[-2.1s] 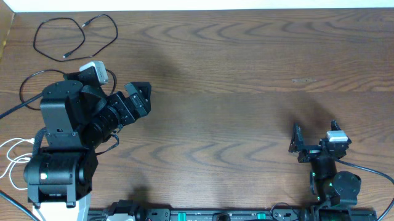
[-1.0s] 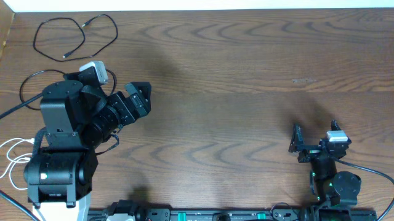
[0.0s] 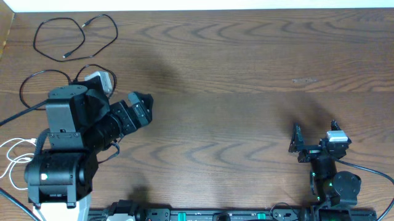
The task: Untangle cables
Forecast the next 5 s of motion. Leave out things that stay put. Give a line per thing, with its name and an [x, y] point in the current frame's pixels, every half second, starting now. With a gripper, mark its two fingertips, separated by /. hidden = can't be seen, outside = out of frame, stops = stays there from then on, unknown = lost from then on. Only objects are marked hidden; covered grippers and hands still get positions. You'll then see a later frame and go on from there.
robot's left gripper: [122, 107]/[152, 98] [121, 131]/[156, 137] [122, 137]/[157, 148] [130, 122]/[162, 131] [120, 121]/[152, 125] [120, 121]/[152, 124] [115, 123]/[147, 124] stops

